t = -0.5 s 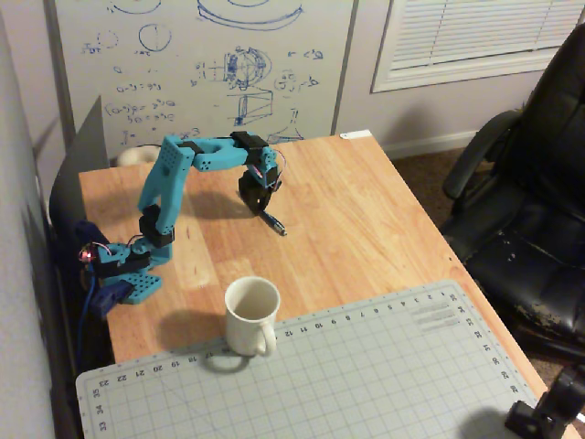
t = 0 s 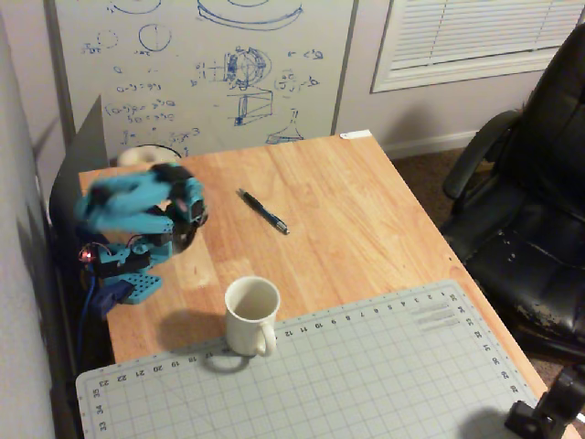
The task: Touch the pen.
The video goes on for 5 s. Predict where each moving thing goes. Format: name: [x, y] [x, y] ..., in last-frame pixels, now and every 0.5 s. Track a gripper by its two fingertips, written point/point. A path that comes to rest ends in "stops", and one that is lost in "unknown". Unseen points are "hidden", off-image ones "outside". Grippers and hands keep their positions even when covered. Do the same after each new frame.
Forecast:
robot gripper: [174, 255]/[180, 252] [188, 233]/[194, 231] [202, 210]/[209, 211] [234, 184]/[240, 184] [262, 198]/[267, 196] [259, 204]/[263, 201] [257, 201]/[262, 198] [256, 205]/[260, 202] stops

